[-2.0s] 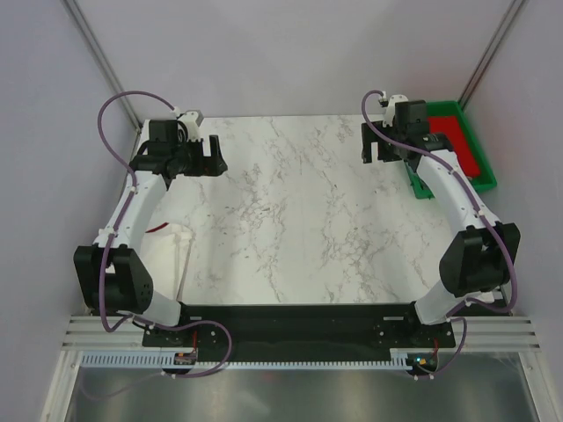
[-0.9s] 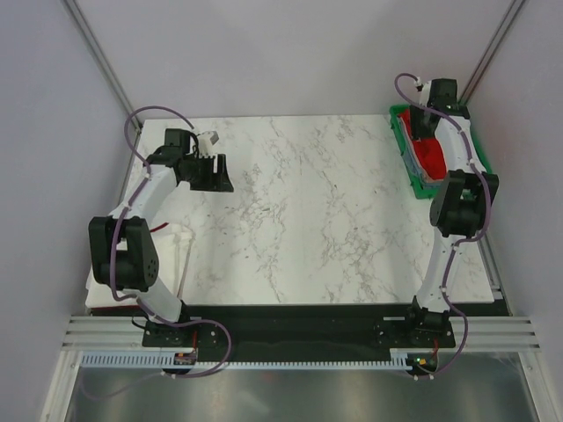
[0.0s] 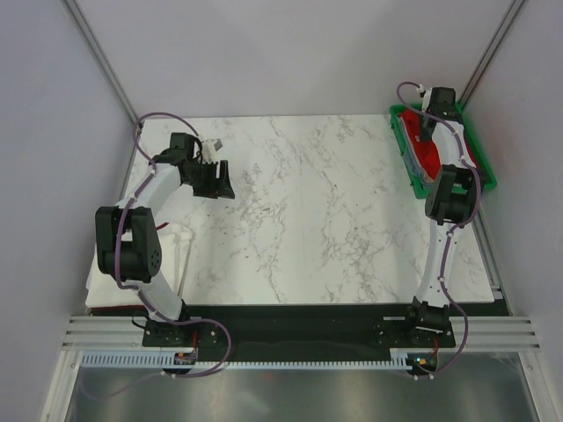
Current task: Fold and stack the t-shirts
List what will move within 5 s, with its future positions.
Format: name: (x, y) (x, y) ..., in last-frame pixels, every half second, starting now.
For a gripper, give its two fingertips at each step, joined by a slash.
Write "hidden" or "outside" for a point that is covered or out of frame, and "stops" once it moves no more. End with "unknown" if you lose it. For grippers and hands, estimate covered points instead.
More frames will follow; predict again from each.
red t-shirt: (439, 148) (438, 145) (405, 98) (309, 131) (309, 169) (312, 205) (312, 205) (309, 206) (315, 217) (286, 215) (283, 217)
robot's left gripper: (218, 196)/(234, 196) (218, 198)/(234, 199) (215, 184)/(231, 186) (208, 179)/(225, 183) (205, 188)/(222, 192) (246, 218)/(259, 227) (258, 223)/(268, 232) (255, 210)/(255, 210) (218, 198)/(218, 198) (236, 164)/(240, 168) (221, 185)/(231, 193)
robot's right gripper: (425, 138)/(431, 137) (431, 127)/(431, 127) (451, 30)/(451, 30) (346, 15)/(346, 15) (353, 121)/(353, 121) (358, 143)/(358, 143) (358, 143)/(358, 143) (362, 145)/(362, 145) (378, 155)/(378, 155) (343, 151)/(351, 147) (348, 202)/(353, 195)

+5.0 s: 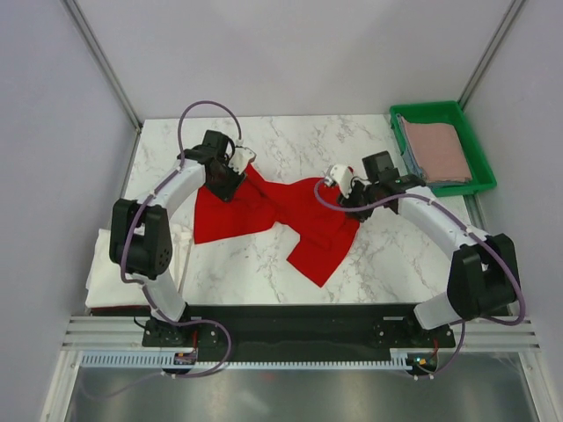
red t-shirt: (283, 217) (283, 217) (283, 217) (283, 217) (283, 216) (287, 200) (288, 201) (288, 201) (288, 200) (289, 198) (295, 172)
robot's left gripper: (222, 192)/(231, 199) (225, 199)/(233, 205) (224, 202)/(232, 208) (224, 202)/(232, 208) (223, 201)/(231, 206) (228, 191)/(237, 197) (247, 195)/(256, 203) (256, 204)/(262, 209) (257, 202)/(257, 202) (254, 187)/(254, 187) (205, 120)/(205, 120)
robot's right gripper: (346, 216)/(349, 209) (346, 234)/(347, 229) (344, 231)/(344, 228) (342, 225)/(342, 225) (336, 204)/(336, 204) (332, 115)/(332, 115) (333, 125)/(333, 125) (333, 124)/(333, 124) (334, 125)/(334, 125) (340, 121)/(340, 121) (395, 49)/(395, 49)

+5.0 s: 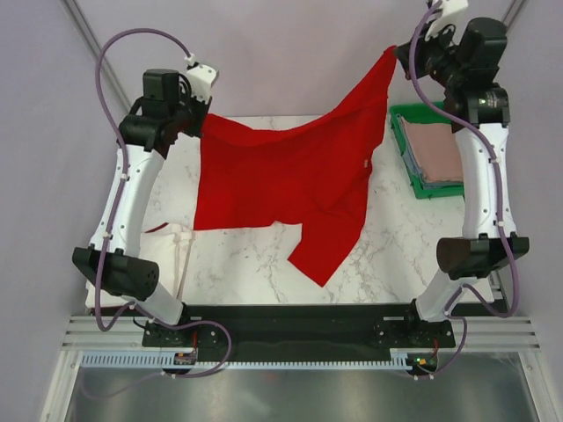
red t-shirt: (295, 171) (299, 159) (303, 158) (317, 197) (305, 244) (296, 243) (295, 214) stops
robot's left gripper: (205, 120)/(205, 120) (157, 109)/(157, 109) (101, 114)/(101, 114) (62, 120)/(62, 120) (192, 163)/(192, 163) (218, 172)/(218, 172) (216, 140)/(216, 140) (218, 142)/(218, 142) (217, 141)/(217, 141) (217, 144)/(217, 144) (219, 162)/(219, 162)
robot's right gripper: (396, 48)/(396, 48) (455, 31)/(455, 31) (558, 21)/(558, 21) outside (432, 101)/(432, 101) (369, 117)/(369, 117) (369, 99)/(369, 99) (368, 108)/(368, 108) (355, 118)/(355, 118) (346, 105)/(363, 96) (358, 141)/(363, 138)

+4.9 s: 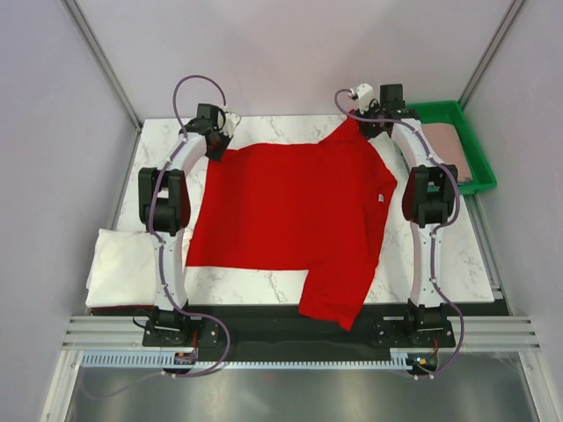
robot's left gripper: (219, 158)/(219, 158) (222, 181)/(222, 181) (218, 199)/(218, 199) (223, 173)/(223, 173) (223, 179)/(229, 182) (218, 185)/(224, 188) (218, 193)/(223, 196) (218, 193)/(222, 195) (216, 190)/(221, 193) (218, 188)/(220, 190) (218, 188)/(218, 188)
robot's right gripper: (360, 133)/(364, 130) (360, 177)/(363, 174) (356, 212)/(359, 209) (347, 161)/(358, 152) (365, 165)/(378, 157) (363, 170)/(376, 163) (363, 170)/(376, 163) (362, 171)/(375, 163) (362, 171)/(375, 163) (359, 173)/(372, 165) (359, 174)/(371, 166)

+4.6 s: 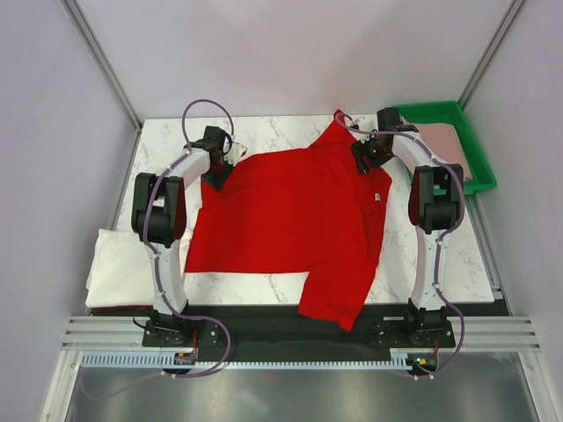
red t-shirt: (295, 219) (292, 224) (290, 230) (288, 234) (289, 232) stops
robot's left gripper: (219, 189)/(219, 189) (218, 184)/(218, 184) (215, 159)/(215, 159) (216, 159)/(216, 159) (216, 158)/(216, 158) (217, 164)/(217, 164) stops
robot's right gripper: (359, 173)/(371, 165) (359, 176)/(372, 168) (362, 187)/(373, 180) (357, 210)/(365, 201) (376, 141)/(389, 134) (368, 161)/(380, 155) (364, 182)/(373, 177) (363, 179)/(371, 176) (363, 181)/(367, 179) (363, 176)/(363, 176) (336, 145)/(340, 140)

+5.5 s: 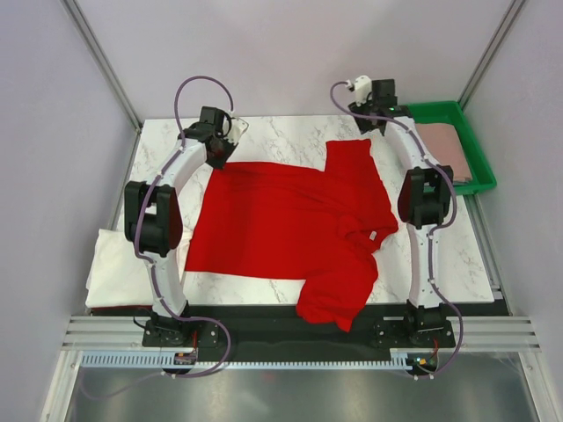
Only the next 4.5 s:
red t-shirt: (292, 228) (292, 228) (292, 229) (292, 228) (297, 217) (313, 186) (317, 185) (330, 236) (307, 226) (311, 166)
robot's left gripper: (220, 165)/(220, 165) (223, 176)/(223, 176) (226, 180)/(226, 180) (226, 180)/(226, 180) (209, 135)/(209, 135) (188, 110)/(188, 110) (136, 137)/(136, 137) (75, 153)/(75, 153) (174, 133)/(174, 133) (180, 95)/(180, 95)
robot's right gripper: (359, 126)/(369, 120) (366, 137)/(375, 134) (365, 143)/(374, 140) (365, 141)/(365, 141) (384, 110)/(384, 110) (436, 68)/(436, 68) (512, 112)/(512, 112) outside (469, 84)/(469, 84) (460, 58)/(460, 58)

